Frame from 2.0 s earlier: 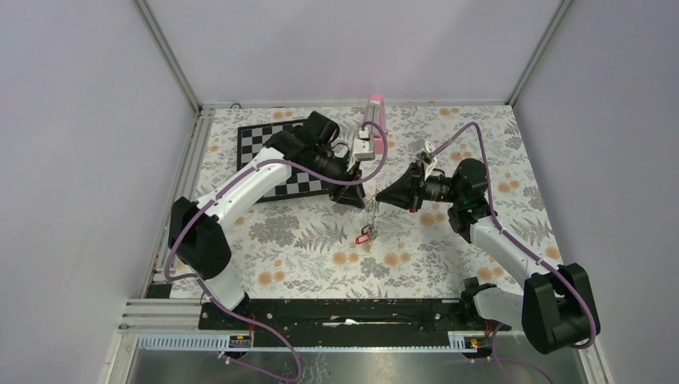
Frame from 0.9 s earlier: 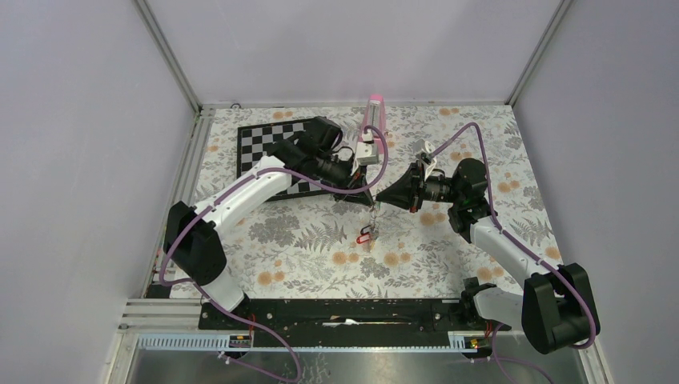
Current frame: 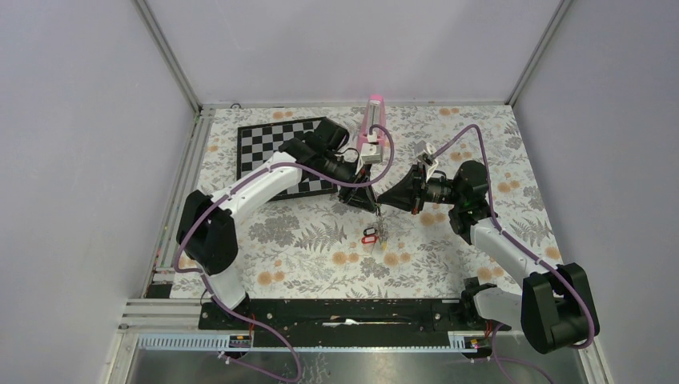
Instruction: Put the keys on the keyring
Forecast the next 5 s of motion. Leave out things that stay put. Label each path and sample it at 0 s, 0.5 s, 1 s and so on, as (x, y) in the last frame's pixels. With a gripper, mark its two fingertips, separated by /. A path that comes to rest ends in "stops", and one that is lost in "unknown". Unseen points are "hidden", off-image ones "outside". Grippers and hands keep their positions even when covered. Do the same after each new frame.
keyring with coloured tagged keys: (378, 225) (376, 225) (374, 225) (373, 226) (371, 225) (364, 220) (364, 224) (368, 219) (369, 221) stops
robot's left gripper: (377, 205)/(376, 210) (373, 190)/(372, 205) (374, 193)/(373, 204) (378, 203)/(377, 207) (376, 203)/(376, 203) (369, 195)/(369, 196) (365, 204)/(365, 205) (367, 195)/(367, 196) (372, 201)/(372, 201) stops

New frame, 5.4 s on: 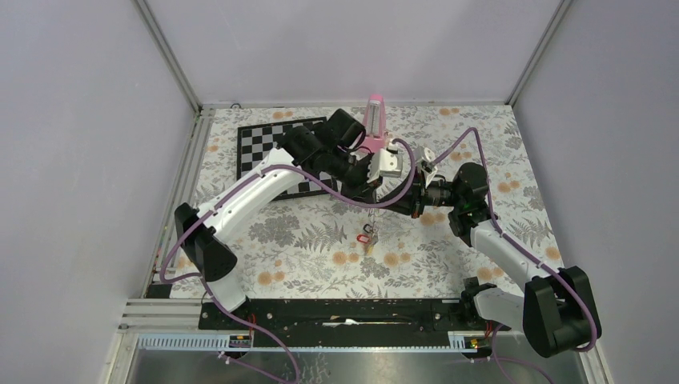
keyring with coloured tagged keys: (370, 226) (372, 224) (374, 224) (376, 225) (374, 224) (373, 224) (371, 222) (366, 219) (358, 223) (356, 225) (365, 223)
robot's left gripper: (375, 200)/(374, 203) (368, 196)/(368, 207) (373, 204)/(373, 204) (375, 203)/(374, 209) (375, 200)/(374, 209) (376, 205)/(376, 205) (373, 202)/(373, 202) (368, 194)/(368, 194) (354, 206)/(354, 206) (355, 205)/(355, 205) (365, 201)/(365, 201)

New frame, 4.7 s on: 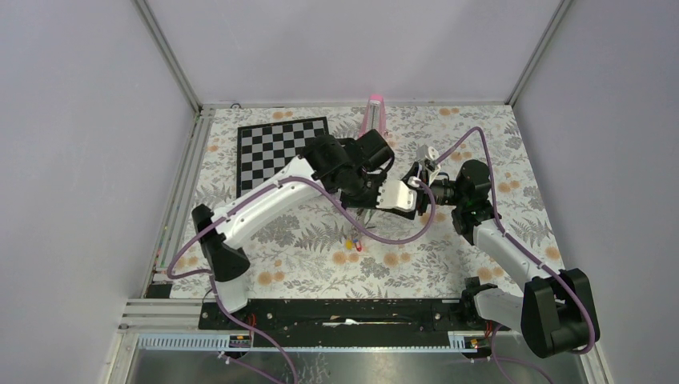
keyring with coloured tagged keys: (359, 225) (368, 222) (373, 228) (373, 228) (373, 229) (373, 229) (374, 230) (376, 231) (384, 233) stops
robot's left gripper: (361, 205)/(361, 205) (367, 204)/(367, 204) (371, 204)/(371, 204) (372, 206)/(372, 206) (372, 207)/(372, 207) (361, 199)/(361, 211) (370, 205)/(369, 217) (372, 211)/(372, 214) (375, 213)/(375, 213) stops

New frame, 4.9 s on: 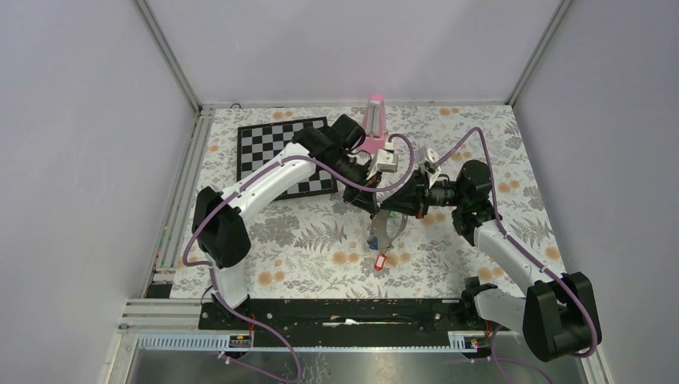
keyring with coloured tagged keys: (385, 233) (377, 230) (377, 232) (385, 243) (384, 236) (379, 233) (379, 230) (379, 228) (376, 226) (371, 225) (367, 224)
robot's left gripper: (378, 213)/(378, 213) (380, 213)/(379, 215) (381, 213)/(380, 216) (377, 223)/(376, 224) (380, 220)/(378, 225) (379, 216)/(378, 221) (379, 199)/(377, 211) (381, 202)/(379, 213) (380, 207)/(380, 207) (377, 203)/(377, 203) (373, 203)/(373, 203)

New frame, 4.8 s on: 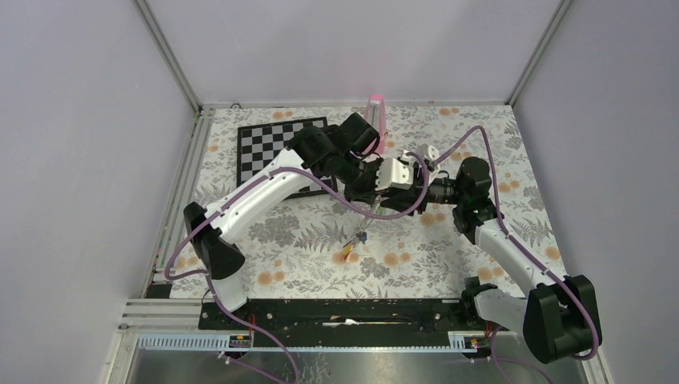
robot's left gripper: (374, 203)/(374, 203) (372, 203)/(372, 203) (373, 203)/(373, 204) (374, 204)/(374, 204) (372, 197)/(371, 207) (364, 194)/(364, 211) (375, 202)/(375, 217) (378, 209)/(378, 214) stops

